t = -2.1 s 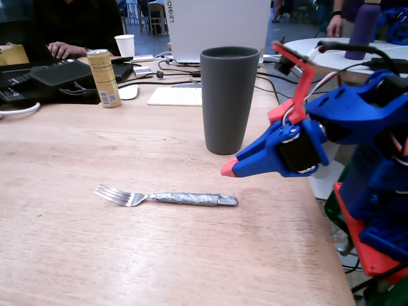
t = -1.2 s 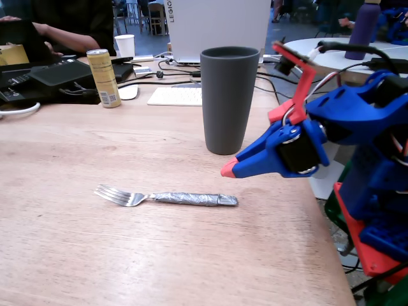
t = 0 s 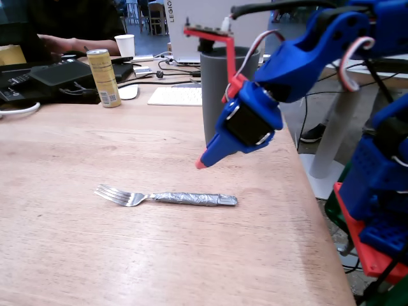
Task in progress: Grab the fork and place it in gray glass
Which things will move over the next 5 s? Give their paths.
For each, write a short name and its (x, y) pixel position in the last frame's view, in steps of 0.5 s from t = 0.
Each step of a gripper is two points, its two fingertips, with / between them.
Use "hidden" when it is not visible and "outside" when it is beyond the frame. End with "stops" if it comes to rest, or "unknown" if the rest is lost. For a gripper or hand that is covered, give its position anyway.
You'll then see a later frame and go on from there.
fork with taped handle: (168, 198) (168, 198) (168, 198) (168, 198) (168, 198) (168, 198) (168, 198) (168, 198) (168, 198) (171, 185) (166, 164)
gripper: (201, 162)/(201, 162) (177, 157)/(177, 157) (177, 176)/(177, 176) (177, 176)/(177, 176) (176, 176)/(173, 189) (183, 186)/(176, 219) (171, 179)/(159, 208) (183, 190)/(174, 220) (181, 192)/(175, 214) (179, 190)/(177, 195) (183, 152)/(182, 156)

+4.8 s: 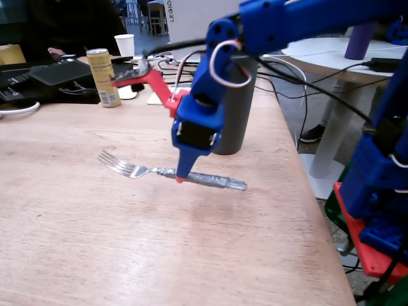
fork with taped handle: (173, 174) (156, 148) (134, 99) (199, 1) (227, 1) (210, 20) (211, 24) (245, 76) (245, 80) stops
gripper: (182, 172)/(181, 176) (172, 147)/(171, 152) (161, 107)/(159, 111) outside outside (217, 33)/(213, 35) (216, 40)/(212, 42) (216, 36)/(203, 42) (127, 14)/(111, 15) (165, 98)/(160, 111) (199, 123)/(197, 129)

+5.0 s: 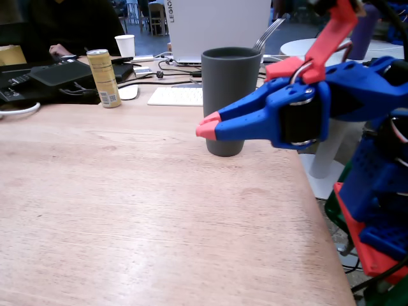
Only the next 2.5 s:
gripper: (200, 123)/(200, 126) (218, 175)/(218, 175) (226, 182)/(226, 182) stops

